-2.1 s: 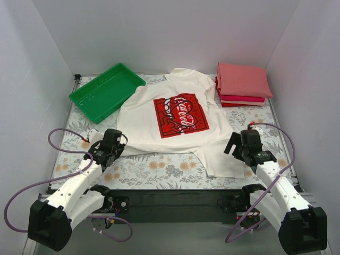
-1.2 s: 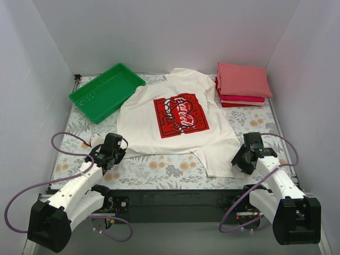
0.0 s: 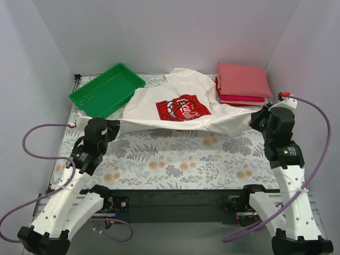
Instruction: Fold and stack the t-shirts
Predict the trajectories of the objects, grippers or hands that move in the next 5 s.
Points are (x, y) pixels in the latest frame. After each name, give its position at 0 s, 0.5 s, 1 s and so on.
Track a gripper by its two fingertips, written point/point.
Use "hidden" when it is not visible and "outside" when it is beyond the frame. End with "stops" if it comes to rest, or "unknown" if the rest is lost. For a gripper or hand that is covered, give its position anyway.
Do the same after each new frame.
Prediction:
white Coca-Cola t-shirt: (182, 107) (182, 113) (183, 131) (181, 137) (180, 150) (176, 149) (176, 150) (176, 156) stops
robot's left gripper: (117, 121)/(118, 120) (90, 87)/(90, 86) (35, 74)/(35, 73) (78, 62)/(78, 61) (121, 102)/(122, 101) (123, 102)/(124, 101) (117, 102)/(118, 102) (115, 109)/(116, 108) (113, 117)/(114, 116) (110, 133)/(120, 123) (122, 126)/(133, 118)
robot's right gripper: (254, 114)/(254, 114) (290, 80)/(290, 80) outside (314, 56)/(314, 56) (236, 93)/(236, 93) (227, 98)/(227, 98) (230, 108)/(230, 108) (227, 127)/(227, 127) (223, 144)/(223, 144) (223, 158)/(229, 161) (217, 141)/(232, 145)

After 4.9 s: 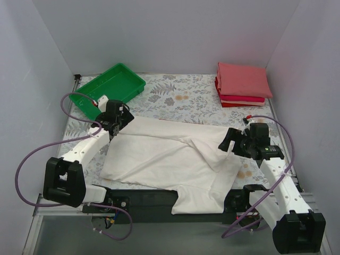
white Coca-Cola t-shirt: (176, 157) (176, 157) (179, 151) stops
robot's left gripper: (119, 125)/(130, 116) (125, 132)/(136, 125) (126, 130)/(137, 122) (129, 127)/(141, 119) (132, 149)/(143, 140) (129, 153)/(140, 144) stops
robot's right gripper: (219, 146)/(235, 151) (216, 138)/(231, 141) (217, 121)/(232, 122) (214, 115)/(230, 113) (196, 152)/(210, 148) (204, 134)/(220, 132) (201, 127)/(217, 122) (201, 144)/(209, 141) (208, 143)/(214, 141) (209, 142)/(209, 142) (207, 143)/(207, 143)

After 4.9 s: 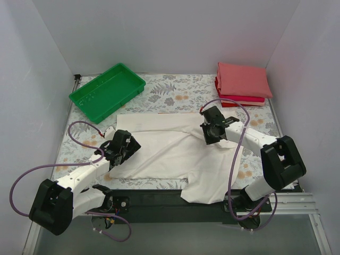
white Coca-Cola t-shirt: (180, 150) (180, 150) (180, 150) (180, 150) (181, 147) (182, 144) stops
robot's left gripper: (127, 155)/(138, 145) (127, 155)/(138, 145) (126, 155)/(138, 145) (126, 155)/(138, 145) (126, 153)/(138, 143) (126, 153)/(138, 142) (123, 151)/(134, 139) (116, 165)/(126, 152) (111, 176)/(121, 162) (115, 179)/(122, 169) (119, 172)/(120, 171)
robot's right gripper: (208, 142)/(208, 142) (201, 143)/(201, 143) (192, 148)/(199, 146) (198, 135)/(213, 133) (208, 126)/(224, 126) (209, 118)/(224, 117) (213, 110)/(228, 109) (222, 130)/(239, 133) (223, 130)/(240, 134) (223, 130)/(240, 134) (210, 143)/(226, 142)

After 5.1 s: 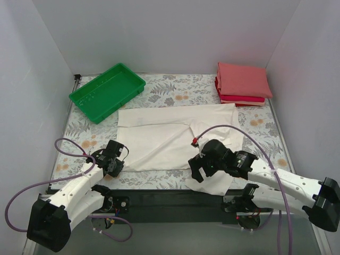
white Coca-Cola t-shirt: (183, 142) (183, 142) (183, 142) (183, 142) (182, 139) (181, 134) (180, 130) stops
robot's left gripper: (119, 170)/(120, 169) (119, 169)/(120, 168) (119, 169)/(120, 168) (119, 169)/(120, 168) (121, 159)/(122, 158) (120, 150)/(121, 149) (119, 143)/(120, 142) (118, 135)/(118, 134) (118, 136)/(120, 133) (112, 129)/(121, 115) (127, 139)/(138, 126)
robot's right gripper: (192, 176)/(205, 165) (204, 196)/(212, 185) (209, 191)/(213, 188) (213, 186)/(213, 186) (214, 162)/(214, 162) (216, 138)/(216, 138) (217, 123)/(217, 123) (219, 113)/(219, 113) (215, 112)/(215, 112) (204, 106)/(220, 102) (196, 125)/(211, 123)

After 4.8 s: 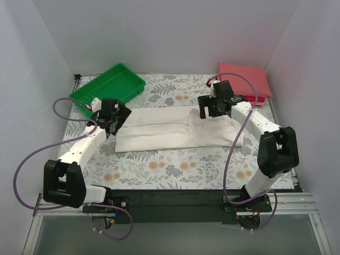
white Coca-Cola t-shirt: (180, 127) (180, 127) (180, 127) (179, 128) (177, 128) (168, 131) (166, 131) (176, 128) (180, 127) stops
robot's left gripper: (118, 126)/(129, 112) (127, 143)/(138, 130) (126, 143)/(137, 130) (124, 137)/(136, 124) (128, 133)/(140, 121) (125, 153)/(137, 140) (150, 165)/(164, 155) (182, 165)/(198, 159) (180, 160)/(198, 158) (143, 168)/(159, 160) (145, 171)/(152, 167)
robot's right gripper: (201, 116)/(217, 113) (194, 123)/(209, 121) (198, 99)/(213, 98) (202, 111)/(218, 112) (204, 128)/(219, 130) (186, 121)/(199, 119) (170, 104)/(182, 101) (179, 91)/(191, 89) (182, 82)/(194, 79) (196, 133)/(210, 130) (193, 161)/(206, 159)

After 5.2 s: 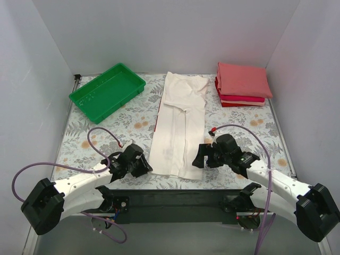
white Coca-Cola t-shirt: (180, 127) (180, 127) (180, 129) (180, 130) (180, 131) (180, 127) (180, 121) (181, 116) (181, 113) stops
robot's left gripper: (148, 172)/(152, 169) (151, 174)/(152, 174) (152, 176)/(153, 176) (153, 178)/(154, 177) (153, 179)/(154, 178) (154, 174)/(155, 173) (161, 146)/(162, 145) (162, 125)/(163, 125) (160, 116)/(161, 115) (161, 112)/(162, 111) (156, 111)/(169, 106)
robot's right gripper: (192, 163)/(205, 162) (191, 178)/(202, 176) (192, 180)/(201, 179) (196, 181)/(203, 181) (202, 182)/(202, 182) (198, 179)/(198, 179) (199, 152)/(199, 152) (201, 132)/(201, 132) (200, 121)/(200, 121) (200, 116)/(200, 116) (191, 112)/(206, 111)

